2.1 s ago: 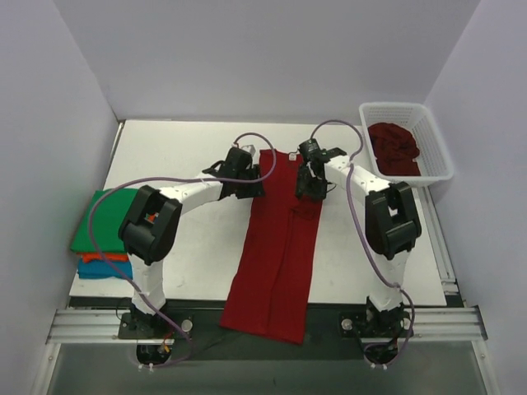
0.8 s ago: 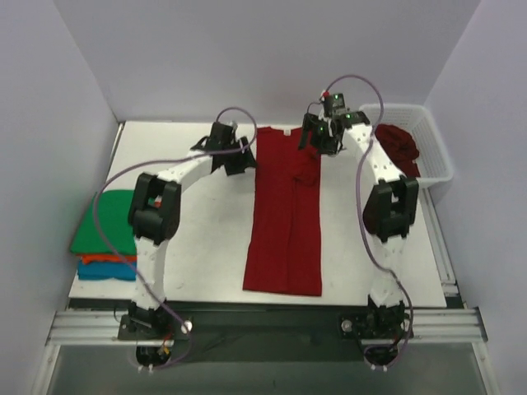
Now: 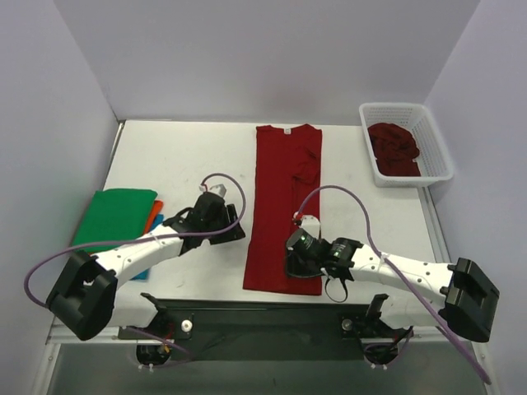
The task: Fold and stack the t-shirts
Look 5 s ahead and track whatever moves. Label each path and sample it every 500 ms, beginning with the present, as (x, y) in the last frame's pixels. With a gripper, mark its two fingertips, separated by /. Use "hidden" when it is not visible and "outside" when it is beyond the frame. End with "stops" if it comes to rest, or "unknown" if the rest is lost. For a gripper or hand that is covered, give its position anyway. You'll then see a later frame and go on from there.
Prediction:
robot's left gripper: (230, 236)/(244, 233) (241, 219)/(252, 218) (250, 212)/(252, 212) (252, 211)/(252, 211) (249, 209)/(249, 209) (238, 207)/(249, 206) (223, 240)/(232, 238) (228, 279)/(236, 278) (237, 294)/(246, 293) (243, 296)/(248, 295) (248, 302)/(248, 302)
robot's right gripper: (286, 269)/(298, 268) (273, 277)/(285, 275) (250, 275)/(262, 272) (246, 282)/(250, 281) (249, 290)/(252, 289) (258, 285)/(274, 281) (311, 282)/(322, 285) (321, 295)/(332, 299) (308, 292)/(315, 296) (308, 300)/(312, 303) (318, 304)/(320, 305)

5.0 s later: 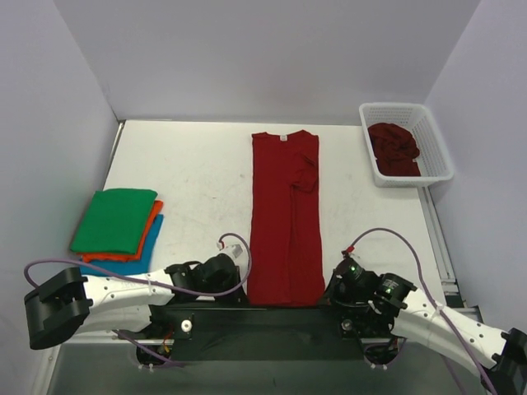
dark red t-shirt: (286, 220) (285, 214) (284, 195) (285, 189) (285, 187) (285, 187) (285, 187) (283, 190) (271, 215) (271, 225) (271, 225)
robot's left gripper: (248, 302)/(248, 302) (259, 274)/(259, 274) (264, 220)/(264, 220) (260, 198)/(260, 198) (257, 188)/(257, 188) (248, 187)/(260, 180) (267, 190)/(268, 190) (269, 222)/(269, 222) (256, 253)/(256, 253) (250, 249)/(250, 249) (248, 230)/(248, 230)
robot's right gripper: (318, 304)/(320, 305) (312, 278)/(315, 278) (313, 217)/(316, 217) (312, 193)/(315, 194) (317, 190)/(319, 191) (310, 179)/(324, 185) (301, 198)/(312, 201) (299, 224)/(309, 226) (292, 255)/(302, 256) (297, 252)/(307, 253) (278, 224)/(284, 224)

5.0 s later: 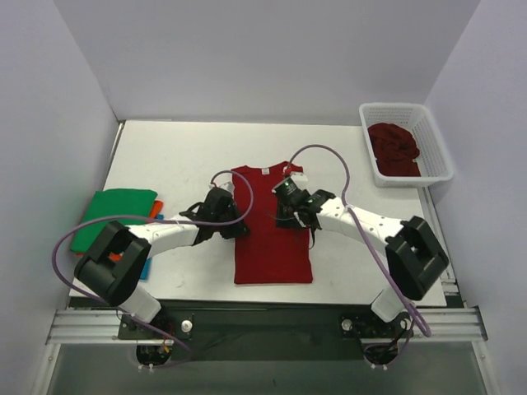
dark red t-shirt: (271, 225) (271, 224) (270, 224) (270, 224) (270, 224) (270, 224) (269, 228) (271, 237) (272, 225) (270, 207) (268, 202)
robot's left gripper: (249, 231)/(249, 231) (239, 228)/(239, 228) (234, 227)/(234, 227) (219, 256)/(227, 254) (226, 282)/(237, 280) (236, 282)/(243, 281) (241, 285)/(241, 285) (238, 286)/(238, 286) (243, 238)/(243, 238) (235, 189)/(235, 189) (226, 188)/(239, 178)
robot's right gripper: (278, 223)/(285, 224) (274, 228)/(284, 228) (288, 216)/(301, 218) (306, 259)/(318, 263) (307, 276)/(318, 281) (305, 276)/(311, 279) (310, 278)/(312, 279) (315, 282)/(317, 282) (316, 231)/(318, 232) (301, 173)/(303, 173) (295, 168)/(306, 173)

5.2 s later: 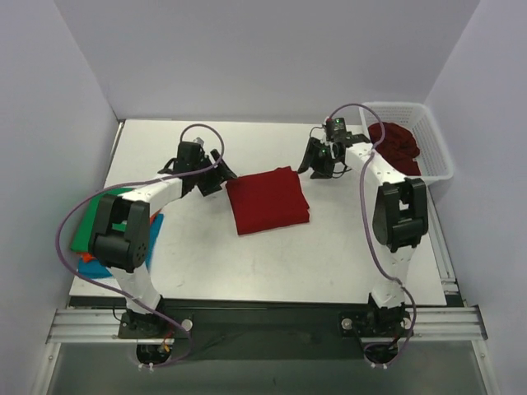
dark red t-shirt: (268, 202) (268, 202) (270, 201) (258, 200) (241, 199) (188, 182) (158, 169) (144, 172) (131, 168) (127, 167) (120, 173)
robot's left gripper: (222, 188)/(236, 178) (221, 213)/(240, 206) (228, 205)/(245, 198) (241, 201)/(241, 201) (210, 194)/(210, 194) (161, 165)/(161, 165) (134, 147)/(134, 147) (119, 148)/(119, 148) (109, 143)/(109, 143) (100, 140)/(100, 140) (95, 150)/(95, 150)
robot's right gripper: (299, 173)/(310, 178) (292, 206)/(299, 207) (299, 208)/(305, 209) (300, 207)/(306, 208) (304, 190)/(311, 192) (300, 206)/(307, 208) stops

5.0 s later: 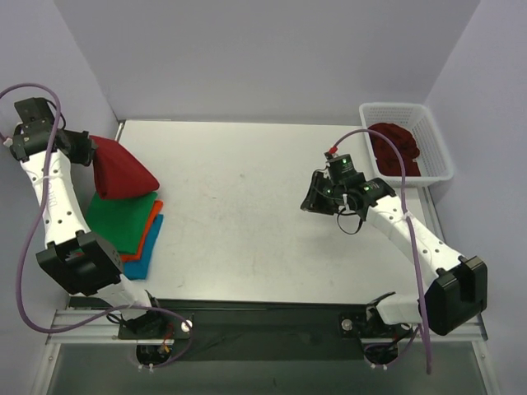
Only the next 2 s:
dark red t-shirt: (120, 171) (114, 199) (108, 215) stops
robot's left gripper: (95, 149)/(95, 149) (97, 203)/(97, 202) (91, 238)/(96, 209) (150, 213)/(169, 192) (221, 236)/(246, 231)
robot's right gripper: (302, 207)/(309, 209) (295, 216)/(302, 217) (289, 221)/(300, 222) (298, 224)/(309, 225) (317, 230)/(328, 231)

